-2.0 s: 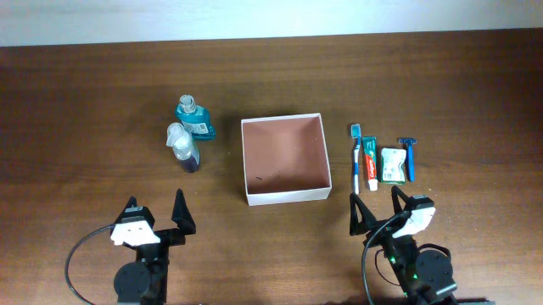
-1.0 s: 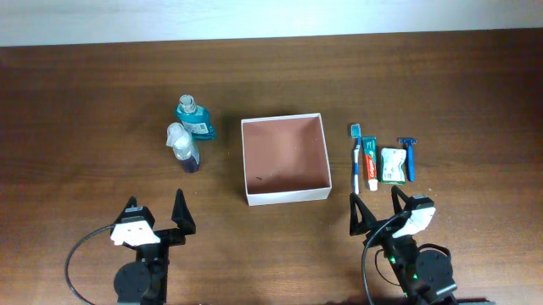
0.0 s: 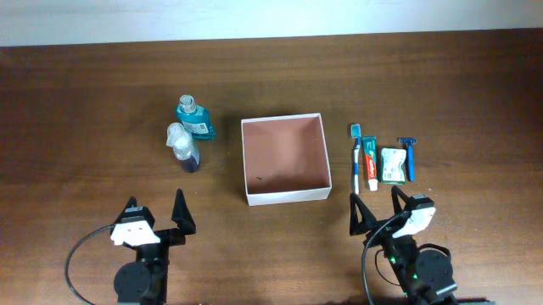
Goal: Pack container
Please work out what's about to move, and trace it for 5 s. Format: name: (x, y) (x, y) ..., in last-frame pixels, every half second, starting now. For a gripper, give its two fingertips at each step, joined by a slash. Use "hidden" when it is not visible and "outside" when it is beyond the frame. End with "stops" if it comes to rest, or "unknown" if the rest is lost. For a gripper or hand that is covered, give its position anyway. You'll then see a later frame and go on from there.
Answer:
robot's left gripper: (137, 197)/(179, 190) (137, 197)/(179, 190) (137, 197)/(180, 190) (156, 193)/(198, 195) (145, 186)/(195, 196) (124, 138)/(180, 146) (142, 120)/(190, 124) (155, 127)/(197, 130) (161, 133)/(200, 135) (168, 133)/(194, 135) (173, 136)/(193, 138)

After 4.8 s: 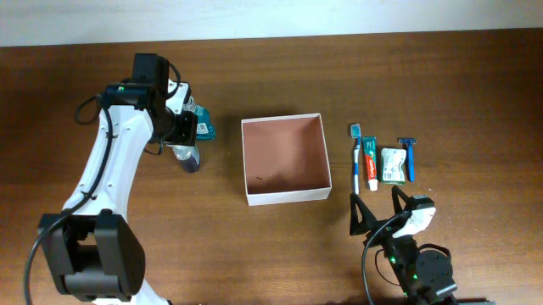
clear pump bottle with purple liquid: (184, 147) (184, 147) (184, 147) (181, 147) (188, 155) (225, 146) (246, 141) (253, 136) stops
robot's left gripper: (170, 136)/(195, 137) (174, 136)/(192, 137) (174, 136)/(188, 137) (173, 135)/(185, 136) (175, 132)/(188, 133) (222, 117)/(234, 121) (251, 102)/(264, 108) (258, 100)/(270, 104) (259, 99)/(270, 103) (259, 107)/(271, 111) (251, 111)/(270, 118)

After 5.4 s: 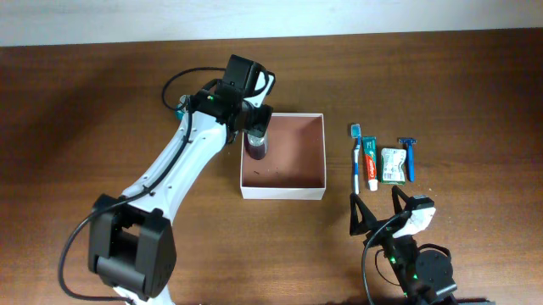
robot's left gripper: (247, 112)/(267, 119) (242, 113)/(261, 120) (231, 127)/(252, 134) (233, 154)/(233, 154) (232, 171)/(232, 171) (232, 179)/(232, 179) (238, 182)/(238, 182) (241, 184)/(241, 184) (214, 150)/(217, 150) (165, 107)/(200, 104) (177, 95)/(210, 97)

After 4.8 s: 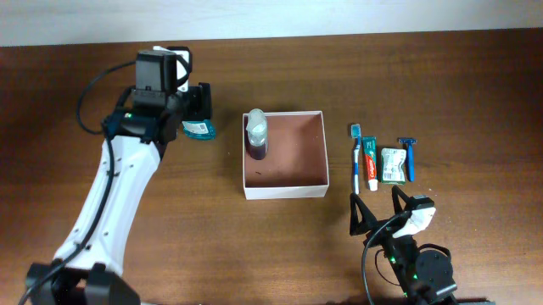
teal mouthwash bottle: (195, 119) (195, 119) (195, 119) (195, 119) (195, 119) (195, 119) (192, 119) (199, 128) (218, 144) (238, 155) (254, 164)
robot's left gripper: (173, 94)/(207, 94) (174, 100)/(206, 102) (177, 105)/(204, 107) (178, 103)/(203, 105) (182, 102)/(201, 104) (185, 103)/(197, 103) (184, 104)/(196, 105) (173, 113)/(186, 114) (205, 133)/(216, 140) (228, 146)/(234, 158) (248, 138)/(253, 150)

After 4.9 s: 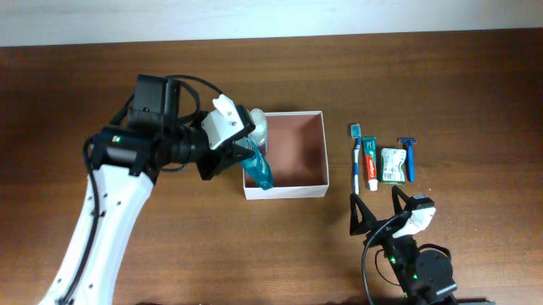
robot's left gripper: (246, 141)/(252, 153) (248, 136)/(253, 147) (259, 142)/(264, 153) (257, 142)/(262, 153) (258, 145)/(263, 156) (258, 143)/(264, 158) (263, 144)/(269, 161) (250, 117)/(263, 136) (150, 105)/(194, 103) stops

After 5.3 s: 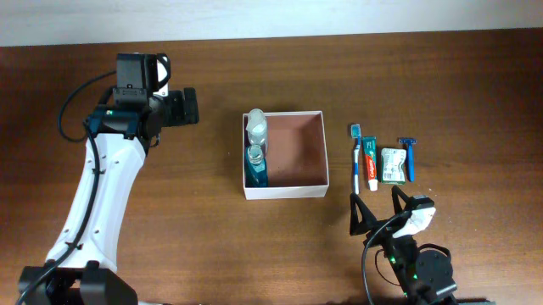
robot's right gripper: (354, 194)/(390, 189) (358, 200)/(395, 200) (374, 161)/(422, 164) (364, 129)/(415, 129) (361, 140)/(382, 138) (370, 146)/(384, 146) (366, 153)/(378, 152) (362, 173)/(375, 172) (361, 176)/(373, 175) (367, 177)/(378, 177) (367, 177)/(378, 177)

